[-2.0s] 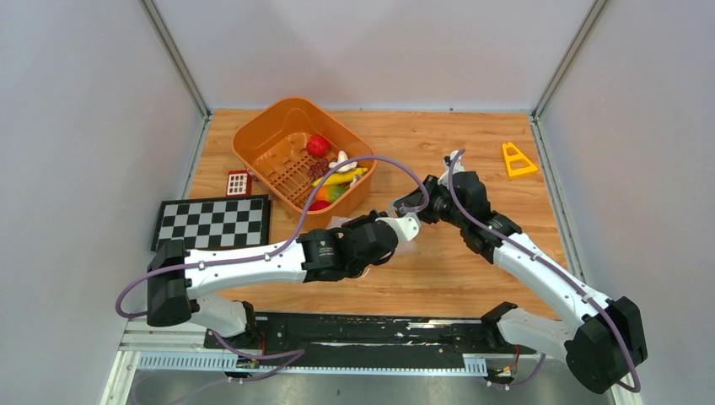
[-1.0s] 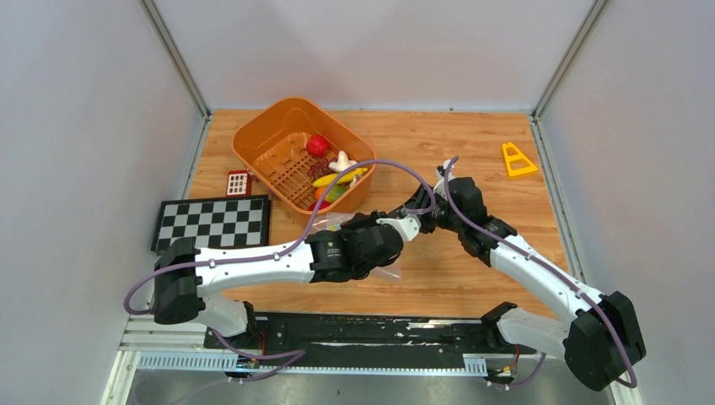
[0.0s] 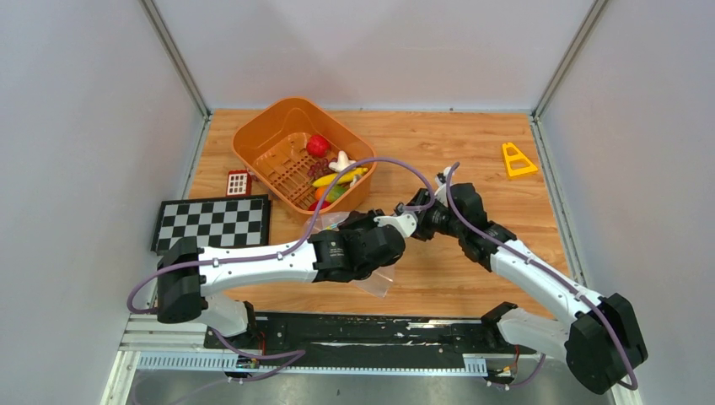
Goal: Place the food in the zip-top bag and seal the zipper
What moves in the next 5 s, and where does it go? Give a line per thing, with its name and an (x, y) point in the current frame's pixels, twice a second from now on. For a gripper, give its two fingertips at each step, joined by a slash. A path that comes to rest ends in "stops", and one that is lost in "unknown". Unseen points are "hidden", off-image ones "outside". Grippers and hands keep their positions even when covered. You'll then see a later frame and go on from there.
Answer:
clear zip-top bag: (364, 248) (365, 248) (372, 238) (390, 211) (387, 221) (387, 224) (390, 219) (391, 211) (392, 205) (405, 197) (408, 202)
robot's left gripper: (355, 213)/(355, 213) (355, 212)/(355, 212) (352, 209)/(362, 221) (352, 187)/(377, 204) (380, 204)/(400, 217) (382, 203)/(395, 210) (382, 213)/(388, 216) (386, 208)/(386, 208) (384, 203)/(384, 203) (375, 197)/(375, 197) (380, 205)/(380, 205)
robot's right gripper: (385, 220)/(393, 225) (383, 220)/(385, 223) (389, 217)/(389, 218) (406, 188)/(407, 188) (400, 195)/(401, 195) (397, 198)/(398, 198) (400, 195)/(401, 195) (395, 211)/(402, 211) (392, 217)/(401, 218) (421, 197)/(422, 198) (429, 217)/(430, 217)

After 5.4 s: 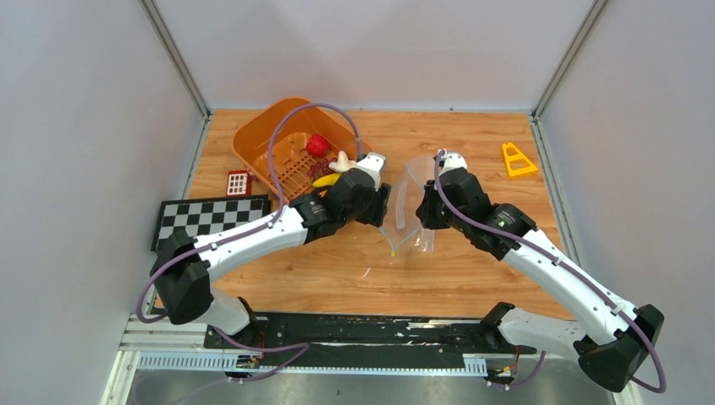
white garlic bulb: (342, 162) (342, 162) (342, 162) (339, 163) (336, 161) (334, 153) (374, 190) (387, 203) (389, 209) (384, 210) (389, 205)
robot's left gripper: (367, 203)/(386, 210) (339, 181)/(370, 194) (303, 146)/(333, 148) (326, 157)/(351, 158) (339, 160)/(342, 160) (328, 141)/(332, 141) (379, 183)/(382, 186) (402, 209)/(404, 213) (391, 200)/(394, 203) (388, 187)/(392, 190) (383, 188)/(406, 201)
robot's right gripper: (419, 211)/(420, 211) (409, 208)/(410, 208) (405, 210)/(406, 210) (401, 208)/(403, 208) (400, 209)/(401, 209) (399, 208)/(401, 207) (398, 198)/(399, 198) (397, 196)/(398, 196) (396, 197)/(398, 197) (390, 202)/(391, 202) (404, 200)/(405, 200)

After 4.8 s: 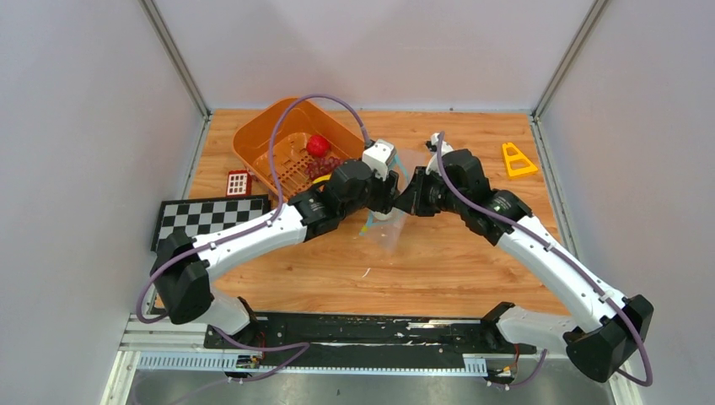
clear zip-top bag: (393, 204) (406, 207) (403, 205) (403, 196) (412, 210) (414, 205) (415, 201) (401, 211) stops
white garlic bulb: (382, 209) (398, 199) (395, 197) (399, 199) (412, 233) (418, 231) (424, 233) (407, 244) stops
robot's left gripper: (384, 185)/(400, 194) (380, 185)/(405, 200) (380, 192)/(405, 207) (394, 193)/(411, 212) (379, 191)/(390, 198) (379, 189)/(379, 189) (384, 188)/(384, 188) (362, 182)/(379, 191) (351, 161)/(377, 177) (303, 135)/(332, 136) (302, 139)/(329, 138)
robot's right gripper: (394, 203)/(396, 203) (408, 201)/(409, 202) (404, 199)/(405, 199) (410, 197)/(411, 198) (412, 198)/(413, 198) (428, 187)/(429, 188) (436, 199)/(437, 199) (415, 203)/(416, 203) (405, 194)/(406, 194) stops

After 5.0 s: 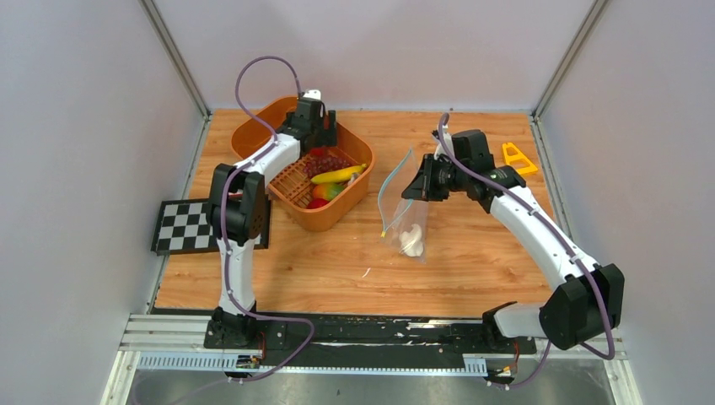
clear zip-top bag: (404, 208) (405, 209) (407, 210) (409, 209) (410, 210) (411, 212) (410, 213) (416, 213) (428, 214) (443, 214) (441, 217)
orange plastic basket: (302, 161) (302, 161) (302, 161) (302, 161) (302, 161) (302, 161) (302, 161) (303, 162) (323, 176) (349, 197) (349, 197)
white garlic bulb: (411, 241) (412, 241) (412, 242) (413, 241) (414, 241) (418, 246) (422, 247) (424, 248) (429, 248) (440, 246) (441, 246)
red apple: (318, 145) hidden hidden (389, 178) (405, 203) (415, 225) (420, 226) (424, 227) (433, 226) (451, 228) (452, 226)
purple grape bunch: (326, 166) (326, 166) (326, 166) hidden (326, 166) (326, 166) hidden hidden (345, 182) (377, 205) (377, 205)
yellow banana: (338, 175) (338, 175) (338, 175) hidden (338, 175) (338, 175) (338, 175) (340, 176) (360, 191) (379, 219) (379, 219)
orange-green mango: (327, 191) (327, 191) (327, 191) (327, 191) hidden hidden (327, 191) hidden hidden (362, 235) (362, 235)
red tomato: (317, 204) (317, 204) (317, 204) (317, 204) hidden hidden (317, 204) hidden hidden hidden (346, 249)
robot's left gripper: (302, 139)/(329, 138) (307, 144)/(321, 142) (307, 141)/(324, 139) (381, 174)/(394, 188) (391, 193)/(404, 208) (382, 188)/(403, 211) (329, 162)/(357, 177) (328, 197)/(352, 212) (360, 230)/(378, 247) (351, 220)/(375, 242) (337, 202)/(364, 213)
robot's right gripper: (404, 193)/(405, 194) (405, 196)/(406, 196) (408, 200)/(409, 200) (409, 197)/(410, 197) (413, 197)/(414, 197) (412, 199)/(413, 199) (413, 203)/(414, 203) (419, 205)/(420, 205) (434, 206)/(436, 206) (453, 204)/(454, 204) (453, 208)/(454, 208)

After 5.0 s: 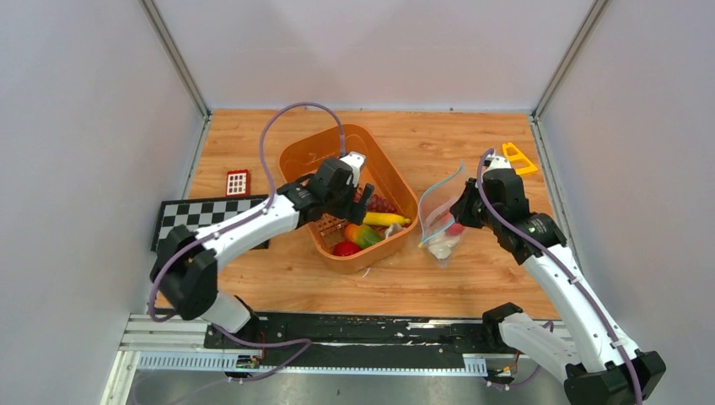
clear zip-top bag: (441, 217) (441, 217) (440, 217) (438, 221) (436, 227) (436, 230) (437, 234) (433, 240) (427, 242) stops
white garlic bulb: (441, 246) (441, 246) (441, 246) (441, 250) (440, 257) (440, 259) (439, 262) (431, 266) (421, 266) stops
red apple: (452, 226) (452, 225) (451, 225) (447, 230) (444, 235) (444, 238) (445, 241) (442, 246) stops
purple grape bunch: (377, 205) (379, 203) (370, 194) (387, 191) (417, 224) hidden hidden hidden hidden hidden hidden
robot's left gripper: (337, 202)/(364, 213) (346, 199)/(369, 208) (348, 195)/(356, 199) (355, 176)/(363, 180) (399, 219)/(405, 226) (403, 205)/(410, 213) (394, 202)/(401, 210) (415, 206)/(423, 220) (420, 207)/(431, 222) (414, 206)/(425, 218) (408, 196)/(424, 210)
robot's right gripper: (453, 208)/(454, 209) (449, 205)/(450, 205) (443, 206)/(445, 206) (440, 214)/(441, 214) (436, 220)/(437, 220) (435, 222)/(436, 222) (434, 224)/(436, 225) (429, 221)/(430, 221) stops

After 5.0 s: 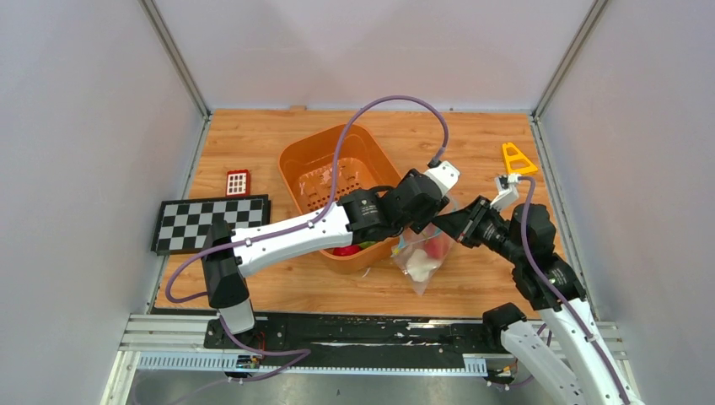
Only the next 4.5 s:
clear zip-top bag: (426, 244) (428, 239) (427, 234) (437, 228) (449, 221) (443, 242) stops
white garlic bulb: (420, 265) (423, 268) (422, 265) (430, 261) (441, 255) (437, 283) stops
red apple: (437, 246) (440, 248) (433, 244) (439, 239) (449, 233) (453, 256) stops
purple grape bunch: hidden (422, 234) (419, 232) (430, 227) (445, 222) (440, 247) stops
robot's left gripper: (408, 196)/(424, 210) (405, 192)/(430, 216) (387, 199)/(409, 217) (410, 217)/(410, 217) (430, 212)/(430, 212) (397, 204)/(420, 224) (342, 185)/(370, 199) (353, 217)/(375, 232) (365, 223)/(384, 238) (363, 231)/(368, 235)
robot's right gripper: (432, 218)/(433, 219) (433, 220)/(433, 221) (429, 212)/(430, 213) (444, 213)/(445, 214) (468, 218)/(469, 218) (459, 225)/(460, 225) (453, 221)/(455, 221) stops

